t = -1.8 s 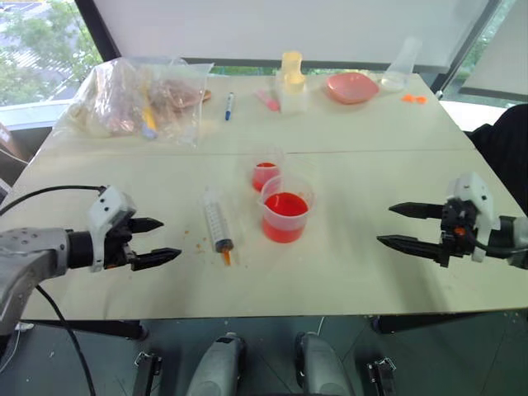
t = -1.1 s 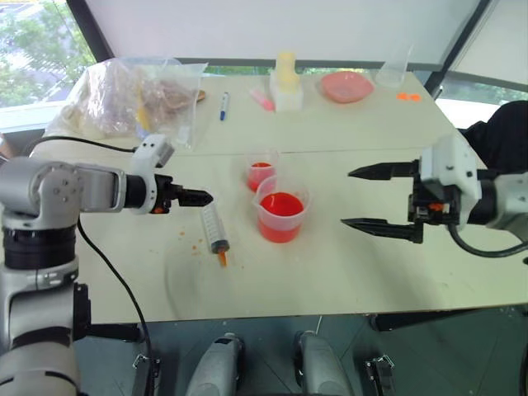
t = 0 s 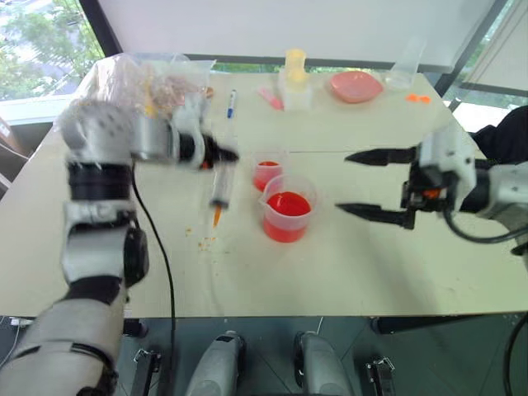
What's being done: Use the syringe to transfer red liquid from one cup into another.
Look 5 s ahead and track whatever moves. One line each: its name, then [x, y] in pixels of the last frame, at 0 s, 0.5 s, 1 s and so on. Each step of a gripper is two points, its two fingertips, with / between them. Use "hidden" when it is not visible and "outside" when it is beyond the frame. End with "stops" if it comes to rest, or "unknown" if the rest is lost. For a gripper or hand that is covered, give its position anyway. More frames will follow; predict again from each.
clear syringe with orange tip: [223, 177] [286, 88] [311, 149] [306, 165] [303, 167] [303, 163] [300, 161] [299, 79] [276, 109] [276, 111] [276, 114]
left gripper: [239, 158]/[233, 154] [306, 62]/[279, 58] [334, 139]/[311, 120] [330, 158]/[308, 138] [323, 165]/[302, 146] [318, 165]/[298, 148] [316, 161]/[294, 147] [320, 70]/[292, 52] [292, 110]/[271, 94] [291, 113]/[271, 97] [290, 117]/[271, 101]
right gripper: [335, 205]/[344, 158] [369, 120]/[401, 75] [356, 107]/[390, 61] [329, 121]/[353, 81] [319, 119]/[325, 106] [318, 105]/[322, 98] [362, 105]/[386, 75] [380, 89]/[408, 62] [326, 65]/[354, 35] [309, 68]/[334, 37] [293, 71]/[314, 40]

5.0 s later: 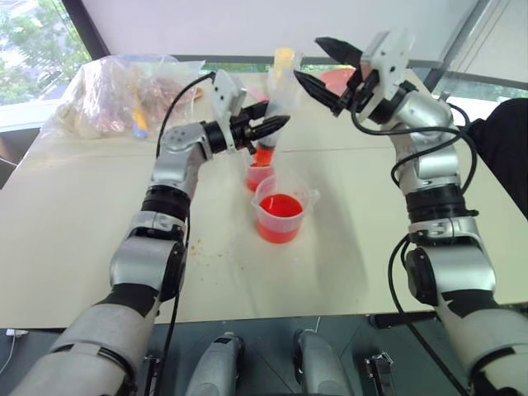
clear syringe with orange tip: [276, 114] [275, 117] [275, 122] [273, 122] [273, 121] [274, 122] [272, 122] [266, 100] [222, 99] [203, 180] [209, 227]
left gripper: [290, 117]/[271, 101] [289, 121]/[269, 104] [288, 127]/[270, 110] [286, 128]/[268, 110] [288, 123]/[269, 106] [289, 118]/[269, 101] [288, 115]/[266, 98] [281, 92]/[257, 76] [235, 83]/[220, 74] [216, 158]/[208, 153] [210, 190]/[202, 186]
right gripper: [293, 71]/[314, 40] [298, 74]/[319, 44] [293, 72]/[303, 55] [286, 70]/[290, 63] [285, 71]/[288, 64] [282, 76]/[286, 69] [279, 77]/[283, 70] [288, 83]/[305, 63] [303, 147]/[318, 110] [292, 218]/[294, 175] [286, 237]/[287, 196]

